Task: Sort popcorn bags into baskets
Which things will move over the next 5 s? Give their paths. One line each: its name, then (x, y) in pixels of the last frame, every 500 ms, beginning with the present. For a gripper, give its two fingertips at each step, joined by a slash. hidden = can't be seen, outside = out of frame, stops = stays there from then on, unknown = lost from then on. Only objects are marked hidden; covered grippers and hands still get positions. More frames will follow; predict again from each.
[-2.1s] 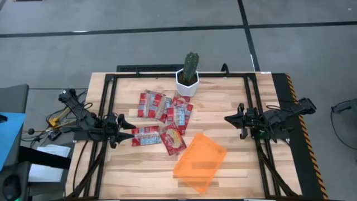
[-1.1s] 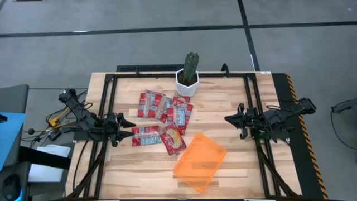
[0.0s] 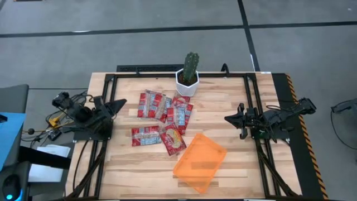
red popcorn bag: (176, 119) (176, 119) (176, 119) (176, 119) (176, 119) (176, 119) (178, 121) (182, 122) stops
red popcorn bag: (181, 118) (181, 118) (181, 118) (181, 118) (181, 118) (181, 118) (184, 117) (188, 117) stops
red popcorn bag: (161, 108) (161, 108) (161, 108) (161, 108) (161, 108) (161, 108) (163, 109) (168, 109) stops
red popcorn bag: (178, 107) (178, 107) (178, 107) (178, 107) (178, 107) (178, 107) (181, 107) (184, 108) stops
robot's left gripper: (125, 98)/(124, 99) (126, 93)/(125, 99) (111, 73)/(108, 78) (128, 80)/(125, 93) (144, 91)/(149, 95) (149, 102)/(154, 103) (157, 107)/(162, 108) (160, 110)/(160, 110) (164, 103)/(164, 103) (165, 104)/(165, 104) (171, 112)/(174, 112)
robot's right gripper: (225, 119)/(225, 117) (225, 119)/(225, 117) (233, 102)/(233, 102) (239, 99)/(238, 98) (222, 106)/(225, 102) (220, 107)/(225, 103) (219, 106)/(224, 103) (220, 106)/(225, 102) (220, 106)/(225, 102) (219, 107)/(224, 103) (213, 113)/(219, 110)

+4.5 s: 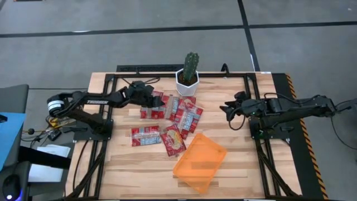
red popcorn bag: (184, 123) (184, 123) (183, 123) (182, 123) (178, 125) (179, 126) (184, 125) (187, 130) (188, 144) (190, 157) (194, 168)
red popcorn bag: (173, 141) (173, 141) (173, 141) (173, 141) (169, 145) (166, 149) (165, 151) stops
robot's left gripper: (165, 104)/(165, 104) (171, 112)/(174, 112) (177, 115)/(180, 114) (176, 116)/(180, 116) (178, 118)/(181, 118) (179, 116)/(180, 116) (183, 111)/(183, 111) (191, 128)/(191, 128) (193, 141)/(193, 141) (194, 157)/(194, 157) (199, 168)/(199, 168)
robot's right gripper: (219, 107)/(224, 103) (213, 113)/(219, 110) (200, 117)/(205, 114) (193, 121)/(198, 118) (184, 123)/(189, 119) (188, 118)/(193, 114) (194, 110)/(199, 106) (214, 104)/(217, 100) (226, 103)/(228, 99) (228, 104)/(231, 100) (229, 105)/(232, 101)

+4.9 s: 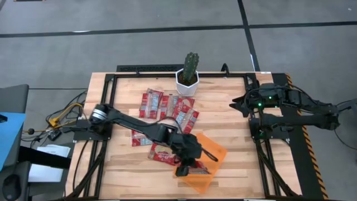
robot's left gripper: (198, 167)/(198, 167) (199, 175)/(199, 175) (194, 164)/(192, 171) (196, 149)/(194, 156) (206, 152)/(206, 153) (201, 161)/(201, 161) (194, 165)/(194, 165) (205, 164)/(205, 164) (202, 170)/(202, 170) (195, 154)/(194, 157) (151, 133)/(157, 143)
robot's right gripper: (229, 105)/(232, 101) (230, 107)/(234, 102) (231, 109)/(235, 103) (233, 113)/(236, 108) (236, 115)/(240, 110) stops

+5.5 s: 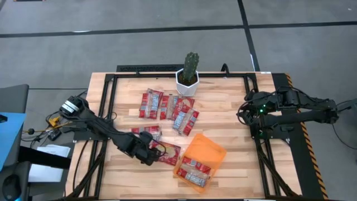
red popcorn bag: (165, 152) (167, 153) (171, 154) (172, 146) (172, 138) (191, 140) (202, 147) (203, 150) (205, 152) (206, 154) (206, 155)
robot's left gripper: (148, 148)/(157, 152) (155, 150)/(162, 152) (159, 150)/(159, 150) (161, 147)/(161, 147) (164, 136)/(164, 136) (183, 137)/(183, 137) (198, 146)/(198, 146) (199, 149)/(201, 150) (197, 148)/(202, 151) (197, 148)/(201, 151) (179, 130)/(184, 134)

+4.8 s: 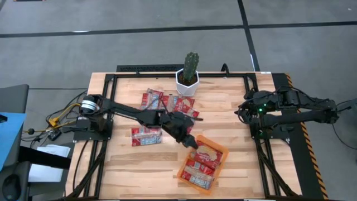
red popcorn bag: (186, 120) (186, 120) (186, 120) (185, 121) (183, 124) (181, 131) (182, 131) (184, 127) (188, 120) (200, 133) (205, 142)
robot's left gripper: (193, 143)/(198, 146) (168, 117)/(175, 121) (172, 118)/(178, 121) (173, 120)/(179, 122) (171, 122)/(176, 123) (174, 124)/(180, 124) (179, 126)/(179, 126) (180, 117)/(180, 117) (179, 115)/(180, 115) (195, 129)/(195, 129) (204, 140)/(204, 140)
robot's right gripper: (234, 113)/(238, 107) (233, 108)/(239, 104) (214, 109)/(220, 105) (203, 113)/(208, 109) (191, 117)/(196, 112) (184, 119)/(188, 114) (190, 109)/(194, 103) (214, 95)/(218, 90) (233, 92)/(236, 87) (236, 89)/(239, 85) (236, 91)/(240, 87)

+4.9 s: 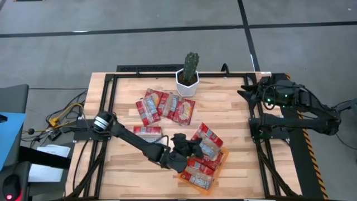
red popcorn bag: (206, 141) (202, 147) (200, 152) (199, 151) (205, 149) (207, 151) (205, 152) stops
robot's left gripper: (203, 138)/(203, 138) (199, 145)/(200, 145) (197, 151)/(197, 151) (197, 148)/(198, 149) (200, 144)/(206, 145) (201, 145)/(208, 148) (194, 150)/(200, 156) (174, 133)/(178, 142) (140, 127)/(146, 134) (135, 128)/(140, 133) (135, 125)/(138, 132)
robot's right gripper: (236, 91)/(240, 87) (236, 91)/(240, 87) (236, 92)/(239, 88) (236, 92)/(239, 88) (236, 94)/(238, 90) (236, 99)/(238, 94) (236, 104)/(239, 98) (229, 112)/(233, 107) (226, 109)/(230, 105) (226, 108)/(230, 104) (224, 108)/(228, 105)

